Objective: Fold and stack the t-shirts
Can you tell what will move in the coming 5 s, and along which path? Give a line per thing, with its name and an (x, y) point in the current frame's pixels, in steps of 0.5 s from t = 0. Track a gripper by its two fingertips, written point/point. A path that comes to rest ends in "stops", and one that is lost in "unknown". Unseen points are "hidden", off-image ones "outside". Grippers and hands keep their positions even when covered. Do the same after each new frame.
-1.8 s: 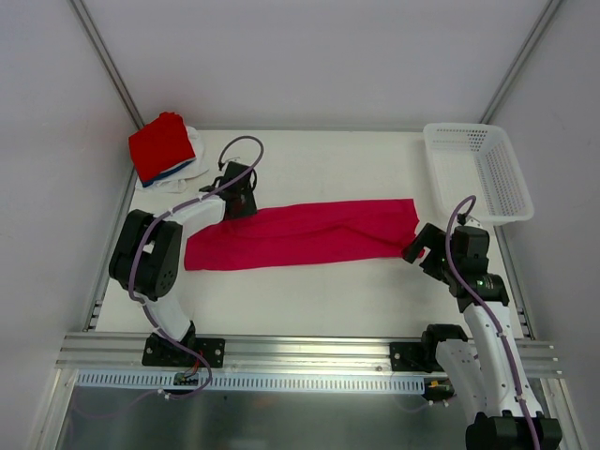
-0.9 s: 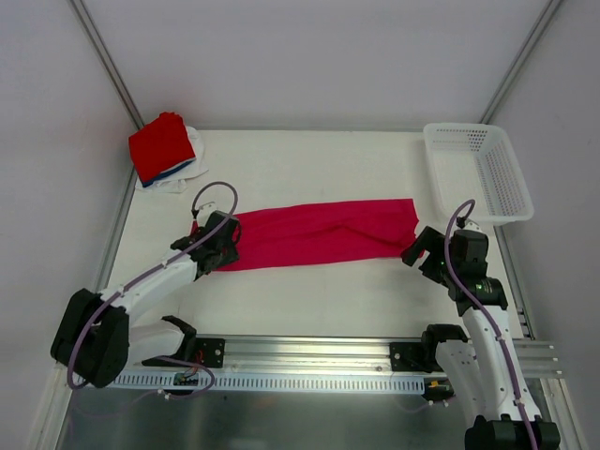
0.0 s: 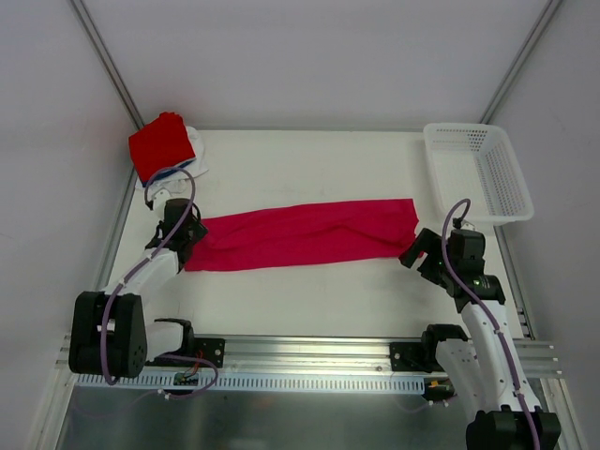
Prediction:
crimson t-shirt: (304, 235) (304, 235) (304, 235) (303, 234) (303, 233) (303, 233) (303, 233) (303, 233) (306, 233) (301, 228) (272, 216)
robot's left gripper: (192, 231)/(199, 226) (192, 226)/(197, 221) (190, 237)/(193, 232) (193, 229)/(196, 224) (192, 218)/(196, 213) (182, 174)/(187, 167) (320, 177)/(327, 174) (388, 218)/(393, 218) (383, 247)/(392, 249) (377, 229)/(389, 238) (327, 186)/(345, 193)

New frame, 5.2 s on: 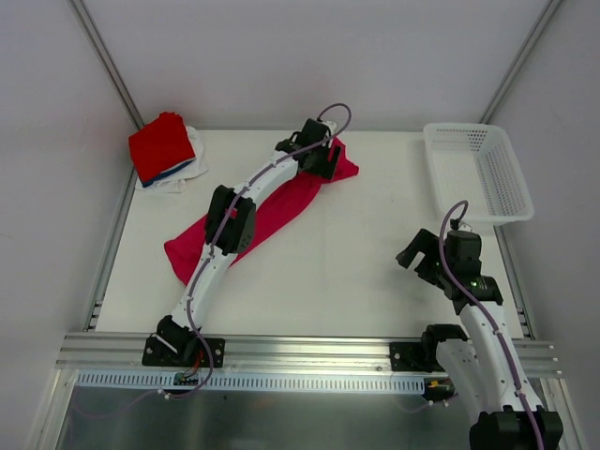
crimson t-shirt: (260, 212) (260, 208) (260, 208) (260, 208) (260, 206) (263, 211) (284, 222) (300, 229) stops
robot's left gripper: (313, 170)/(333, 177) (302, 138)/(328, 150) (224, 60)/(268, 71) (223, 109)/(262, 122) (215, 122)/(254, 133) (213, 124)/(252, 135) (214, 127)/(252, 137) (217, 129)/(255, 140) (232, 137)/(270, 150) (307, 229)/(333, 244) (320, 228)/(346, 242)
robot's right gripper: (398, 256)/(425, 272) (340, 255)/(368, 261) (254, 221)/(263, 221) (226, 256)/(226, 256) (221, 258)/(221, 258) (235, 262)/(235, 262) (282, 276)/(282, 276) (342, 284)/(342, 284) (345, 276)/(376, 280) (356, 261)/(388, 266) (364, 266)/(396, 271)

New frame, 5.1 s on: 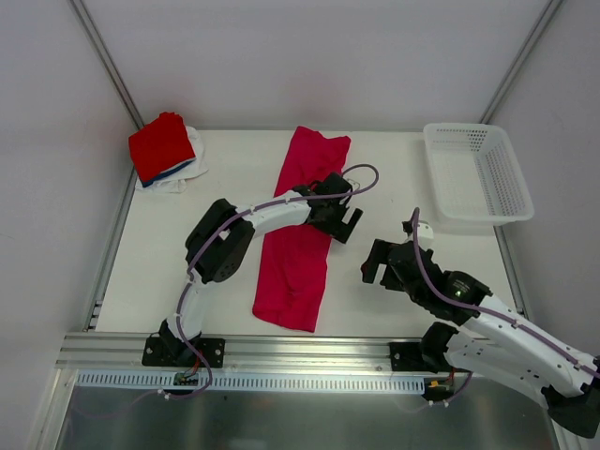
crimson t-shirt: (302, 230) (303, 228) (309, 224) (314, 217) (315, 217) (315, 217) (315, 217) (315, 217) (315, 217) (316, 219) (321, 233)
robot's left gripper: (321, 227)/(346, 241) (332, 213)/(357, 220) (343, 199)/(365, 201) (348, 179)/(369, 180) (276, 132)/(304, 141) (248, 274)/(275, 276) stops
robot's right gripper: (364, 266)/(396, 271) (365, 269)/(398, 273) (376, 272)/(410, 277) (381, 276)/(415, 282) (367, 272)/(400, 277) (341, 271)/(370, 273) (301, 244)/(326, 244) (303, 275)/(327, 276) (310, 281)/(312, 281) (313, 286)/(314, 286) (339, 303)/(339, 303)

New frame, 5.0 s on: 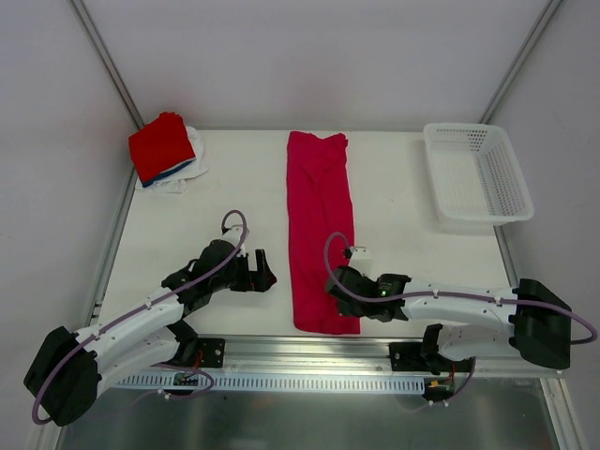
robot's left gripper: (248, 276)/(275, 278) (253, 274)/(279, 277) (274, 278)/(296, 284) (285, 318)/(308, 322) (305, 319)/(327, 319) (299, 318)/(323, 318) (292, 321)/(316, 321) stops
robot's right gripper: (340, 304)/(340, 304) (337, 314)/(371, 313) (336, 306)/(370, 306) (353, 317)/(386, 319) (363, 318)/(391, 323) (368, 320)/(383, 322) (362, 317)/(379, 320) (367, 313)/(384, 316) (354, 315)/(372, 316) (353, 314)/(370, 316) (347, 319)/(363, 320)

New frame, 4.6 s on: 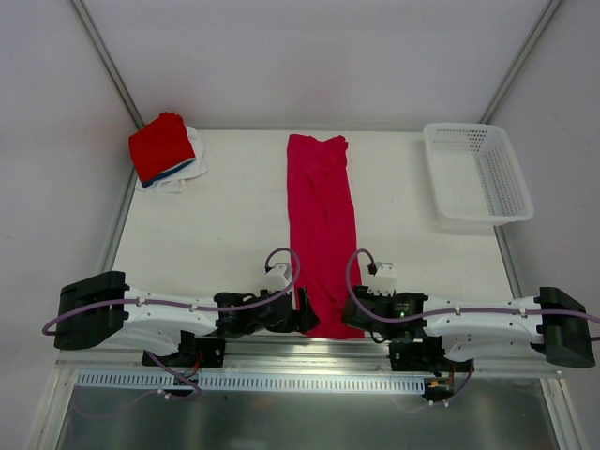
crimson t-shirt: (323, 237) (323, 237) (323, 237) (323, 237) (323, 237) (322, 236) (318, 229) (316, 221) (314, 213) (312, 206) (312, 204)
robot's left gripper: (294, 320)/(318, 320) (294, 319)/(319, 320) (297, 321)/(314, 321) (303, 317)/(321, 317) (307, 317)/(308, 317) (305, 314)/(306, 314) (305, 304)/(306, 304) (293, 274)/(294, 274) (285, 266)/(286, 266) (279, 241)/(280, 241) (290, 235)/(290, 235)
robot's right gripper: (352, 314)/(370, 316) (349, 319)/(360, 320) (353, 320)/(356, 320) (350, 319)/(351, 319) (348, 319)/(349, 319) (352, 319)/(352, 319) (340, 302)/(340, 302) (340, 278)/(341, 278) (335, 266)/(335, 266) (329, 243)/(330, 243) (331, 235)/(332, 235)

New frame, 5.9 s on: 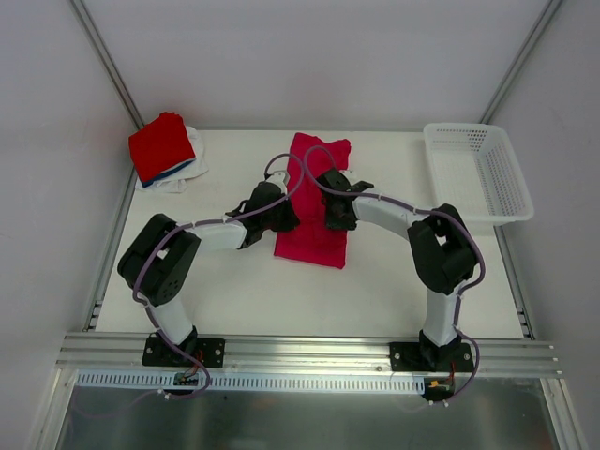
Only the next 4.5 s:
crimson t-shirt: (313, 202) (313, 202) (313, 202) (313, 202) (313, 202) (313, 202) (313, 201) (311, 195) (312, 187) (312, 187)
robot's left gripper: (298, 221)/(298, 221) (296, 221)/(301, 221) (271, 200)/(300, 199) (258, 191)/(288, 189) (249, 200)/(279, 198) (246, 205)/(276, 203) (244, 205)/(274, 203) (244, 206)/(274, 204) (243, 209)/(274, 207) (243, 220)/(274, 219)
robot's right gripper: (333, 227)/(344, 227) (323, 225)/(352, 227) (339, 209)/(372, 212) (349, 231)/(349, 231) (321, 251)/(321, 251) (324, 249)/(324, 249) (328, 245)/(328, 245) (323, 232)/(323, 232) (329, 193)/(329, 193) (332, 196)/(360, 200)

